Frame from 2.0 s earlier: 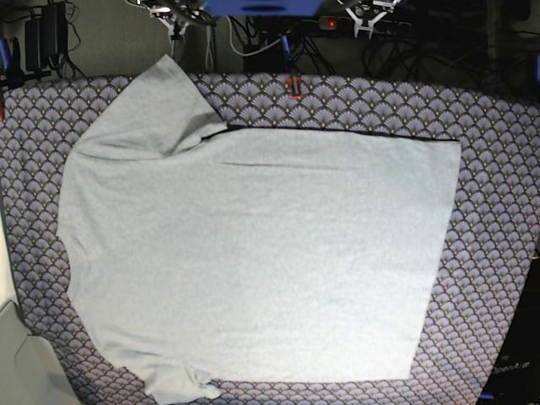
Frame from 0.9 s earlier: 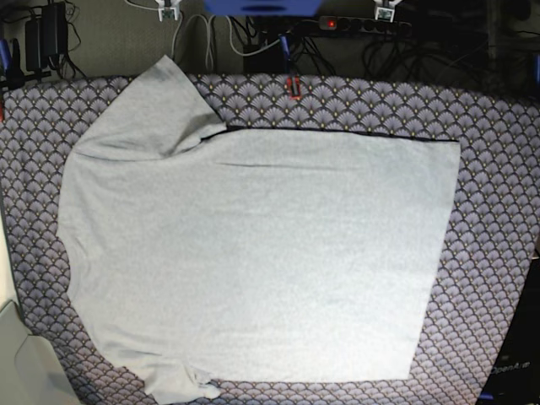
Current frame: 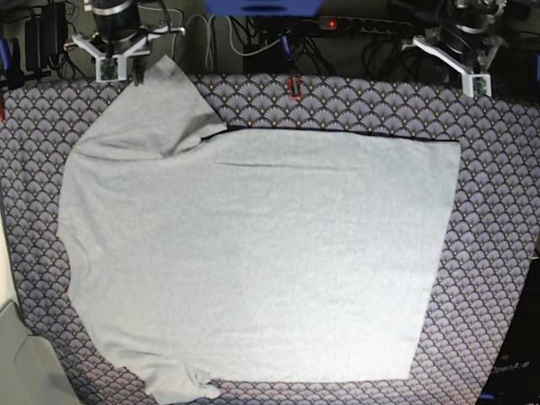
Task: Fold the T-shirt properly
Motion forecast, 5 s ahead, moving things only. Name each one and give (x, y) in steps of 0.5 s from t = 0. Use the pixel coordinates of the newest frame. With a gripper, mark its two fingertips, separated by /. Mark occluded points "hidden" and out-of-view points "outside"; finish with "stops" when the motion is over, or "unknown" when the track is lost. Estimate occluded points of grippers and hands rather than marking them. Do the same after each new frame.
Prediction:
robot's left gripper: (447, 77)/(439, 77) (458, 115)/(439, 117) (472, 130)/(453, 132) (480, 129)/(461, 132) (479, 129)/(461, 132) (477, 127)/(458, 130) (475, 144)/(447, 153) (468, 143)/(443, 156) (462, 148)/(450, 155) (444, 154)/(437, 157) (447, 146)/(446, 146)
robot's right gripper: (143, 78)/(133, 79) (127, 142)/(109, 138) (112, 131)/(97, 125) (116, 119)/(102, 114) (118, 123)/(103, 118) (128, 122)/(127, 121) (128, 122)/(127, 122) (127, 121)/(125, 121) (126, 122)/(124, 121) (126, 122)/(124, 121) (119, 119)/(117, 119)

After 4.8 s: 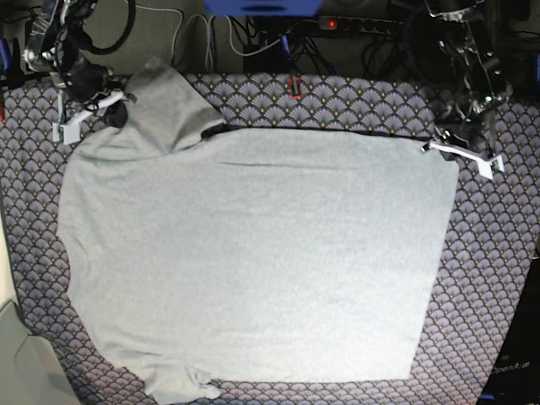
light grey T-shirt: (246, 243) (249, 235) (254, 226) (253, 221) (253, 232) (254, 253) (254, 273) (254, 279) stops
robot's left gripper: (441, 154)/(440, 155) (454, 139)/(453, 140) (475, 134)/(473, 135) (471, 123)/(469, 123) (476, 167)/(475, 168) (458, 242)/(457, 242) (451, 255)/(450, 255) (454, 264)/(453, 264) (479, 260)/(446, 273) (469, 230)/(436, 242) (457, 222)/(428, 233)
robot's right gripper: (123, 121)/(122, 121) (110, 125)/(109, 125) (101, 122)/(99, 122) (99, 114)/(97, 114) (89, 159)/(87, 159) (93, 228)/(91, 228) (98, 254)/(96, 254) (104, 275)/(102, 275) (104, 267)/(86, 268) (91, 231)/(72, 232) (90, 227)/(72, 228)

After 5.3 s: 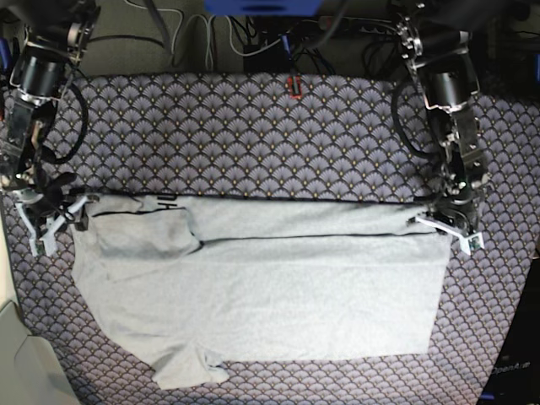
light grey T-shirt: (254, 279) (254, 276) (254, 266) (256, 227) (258, 198) stops
robot's left gripper: (442, 227)/(435, 229) (439, 227)/(438, 227) (446, 210)/(444, 211) (458, 171)/(456, 171) (472, 144)/(470, 144) (487, 135)/(461, 140) (523, 202)/(495, 212) (479, 244)/(451, 251) (462, 249)/(434, 256) (464, 260)/(436, 267) (458, 266)/(431, 274)
robot's right gripper: (88, 227)/(70, 228) (81, 206)/(64, 205) (76, 189)/(72, 189) (75, 140)/(70, 141) (67, 109)/(63, 110) (72, 104)/(54, 108) (18, 158)/outside (72, 233)/(55, 237) (97, 257)/(81, 257) (106, 247)/(91, 247) (100, 243)/(98, 243)

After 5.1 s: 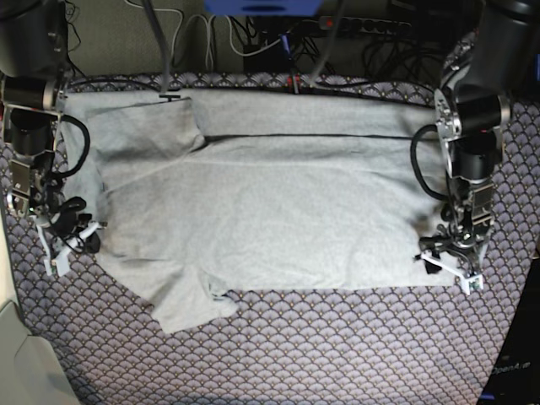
light grey T-shirt: (258, 195) (258, 195) (258, 195) (259, 194) (257, 181) (257, 168) (256, 161) (255, 153) (255, 148) stops
robot's left gripper: (458, 261)/(431, 270) (461, 267)/(434, 276) (453, 262)/(438, 267) (452, 263)/(450, 263) (458, 261)/(457, 262) (469, 220)/(467, 220) (468, 205)/(466, 205) (469, 195)/(467, 195) (466, 180)/(464, 181) (477, 169)/(454, 173) (480, 170)/(451, 175)
robot's right gripper: (100, 243)/(98, 243) (100, 242)/(98, 242) (99, 242)/(98, 242) (97, 231)/(95, 231) (69, 225)/(67, 225) (79, 186)/(77, 186) (58, 174)/(56, 175) (65, 151)/(63, 152) (55, 144)/(53, 144) (61, 119)/(50, 122) (32, 162)/(13, 166)

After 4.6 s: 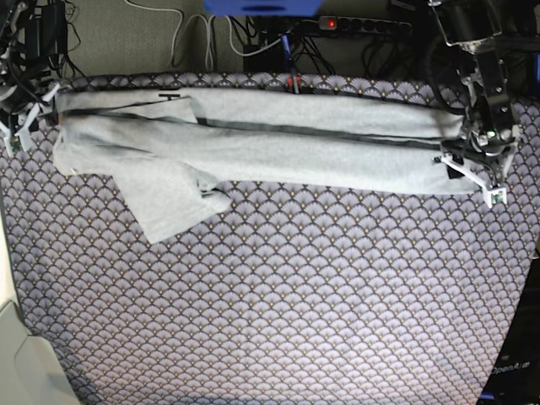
robot's left gripper: (479, 168)/(453, 173) (480, 170)/(451, 175) (479, 170)/(449, 175) (479, 169)/(450, 175) (480, 171)/(450, 177) (480, 178)/(451, 184) stops
robot's right gripper: (57, 121)/(41, 126) (46, 188)/(27, 194) (117, 208)/(100, 216) (140, 218)/(123, 224) (148, 213)/(136, 216) (141, 211)/(139, 212) (120, 175)/(118, 176) (121, 131)/(118, 132) (114, 123)/(112, 124) (125, 118)/(123, 118) (111, 113)/(109, 113)

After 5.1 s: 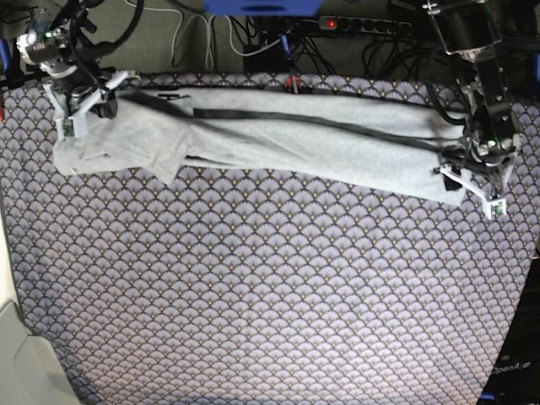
light grey T-shirt: (257, 138) (257, 138) (257, 137) (257, 138) (258, 138) (250, 137) (226, 135) (217, 135) (209, 135) (203, 135) (203, 135)
robot's left gripper: (480, 179)/(451, 186) (480, 179)/(451, 185) (479, 162)/(449, 168) (463, 162)/(444, 168) (455, 166)/(451, 168) (432, 195)/(428, 196) (293, 165)/(288, 165) (236, 164)/(231, 163) (214, 162)/(201, 159) (250, 195)/(216, 194) (290, 167)/(290, 167)
robot's right gripper: (113, 113)/(111, 114) (127, 107)/(116, 109) (131, 108)/(112, 111) (131, 110)/(112, 113) (128, 114)/(110, 117) (128, 115)/(110, 118) (128, 119)/(109, 122) (125, 114)/(108, 117) (124, 115)/(106, 118) (124, 115)/(106, 118) (104, 139)/(84, 144)

